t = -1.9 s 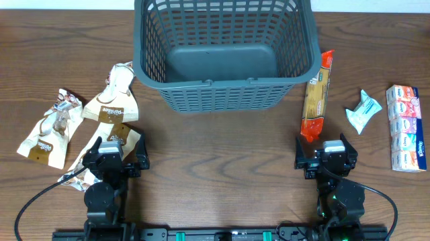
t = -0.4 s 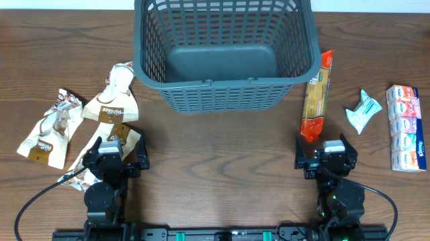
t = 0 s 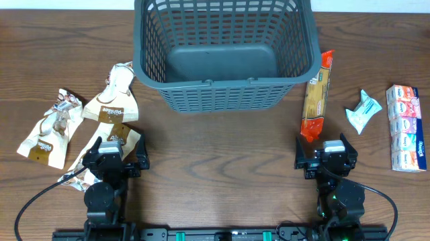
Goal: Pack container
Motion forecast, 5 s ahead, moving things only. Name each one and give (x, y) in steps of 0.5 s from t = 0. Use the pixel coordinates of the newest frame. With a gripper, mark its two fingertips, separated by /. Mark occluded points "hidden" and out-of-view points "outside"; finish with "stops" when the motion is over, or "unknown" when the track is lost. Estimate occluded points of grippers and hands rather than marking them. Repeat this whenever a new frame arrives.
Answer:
robot's left gripper: (103, 139)/(139, 136) (103, 139)/(139, 136) (103, 139)/(139, 136) (103, 139)/(139, 136) (103, 139)/(139, 136) (108, 133)/(142, 127) (94, 95)/(132, 87) (75, 112)/(114, 104) (76, 84)/(113, 78) (88, 87)/(121, 85) (95, 84)/(126, 86)

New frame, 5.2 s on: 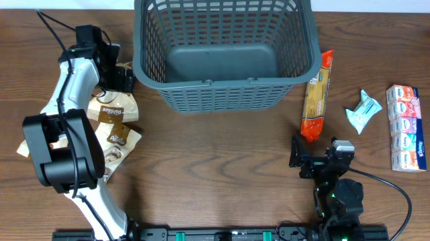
cream and brown snack pouch: (114, 96) (114, 96) (115, 97) (116, 99) (110, 91) (107, 89) (116, 110) stops
robot's left gripper: (98, 83)/(129, 86) (100, 93)/(130, 95) (108, 96)/(122, 96) (115, 100)/(115, 100) (110, 95)/(111, 95) (82, 61)/(83, 61) (75, 50)/(76, 50) (77, 55)/(78, 55) (84, 66)/(85, 66) (91, 75)/(91, 75) (70, 97)/(93, 84)

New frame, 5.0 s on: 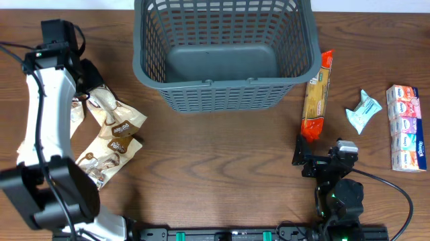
cream and brown snack pouch: (116, 110) (116, 110) (116, 110) (116, 109) (115, 105) (106, 91) (107, 64) (141, 45) (184, 48) (207, 53) (217, 60)
robot's left gripper: (70, 97)/(93, 84) (88, 103)/(110, 90) (100, 115)/(120, 100) (111, 107)/(111, 106) (112, 107)/(113, 106) (97, 82)/(98, 81) (88, 46)/(90, 46) (149, 9)/(151, 10) (199, 23)/(199, 24) (204, 47)/(211, 62) (195, 24)/(209, 46)

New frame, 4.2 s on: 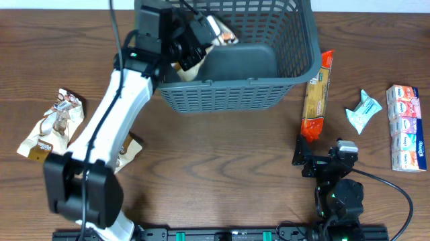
cream and brown snack pouch: (201, 49) (211, 56) (221, 63) (228, 68) stops
robot's left gripper: (206, 40)/(207, 41) (203, 47)/(212, 61) (166, 7)/(190, 36) (66, 74)/(112, 84) (81, 131)/(120, 135) (92, 164)/(128, 170) (99, 141)/(133, 150) (86, 153)/(119, 157) (94, 164)/(125, 171) (81, 166)/(112, 176) (85, 167)/(114, 177)

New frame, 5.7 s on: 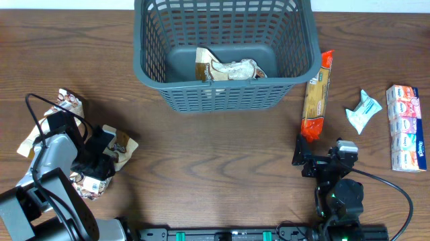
cream and brown snack pouch: (103, 162) (98, 157) (88, 137) (108, 93) (151, 38) (182, 41) (210, 60) (223, 67) stops
robot's left gripper: (97, 168)/(109, 173) (105, 164)/(106, 164) (96, 141)/(98, 141) (95, 79)/(98, 79) (134, 6)/(136, 7) (206, 23)/(206, 25) (205, 37)/(213, 62) outside/(196, 39) (10, 44)/(63, 58) (13, 117)/(55, 119) (40, 135)/(75, 143)

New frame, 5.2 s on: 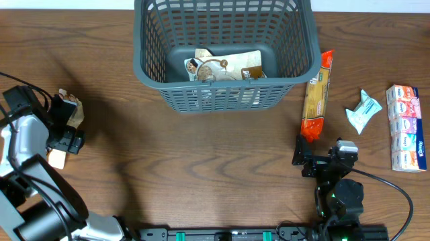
cream and brown snack pouch: (52, 131) (52, 131) (56, 131) (60, 130) (64, 108) (80, 52) (120, 21) (167, 39) (214, 58) stops
robot's left gripper: (46, 135)/(78, 144) (48, 131)/(80, 141) (50, 132)/(78, 137) (63, 134)/(64, 134) (79, 121)/(81, 122) (65, 45)/(68, 46) outside (219, 35)/(220, 37) (213, 34)/(226, 65) (144, 5)/(177, 37) (7, 42)/(57, 41)
robot's right gripper: (303, 135)/(336, 139) (303, 135)/(336, 139) (303, 135)/(336, 139) (303, 135)/(336, 139) (303, 135)/(336, 139) (303, 135)/(336, 139) (304, 134)/(337, 139) (312, 132)/(346, 139) (314, 131)/(347, 139) (337, 128)/(377, 138) (360, 133)/(411, 144)

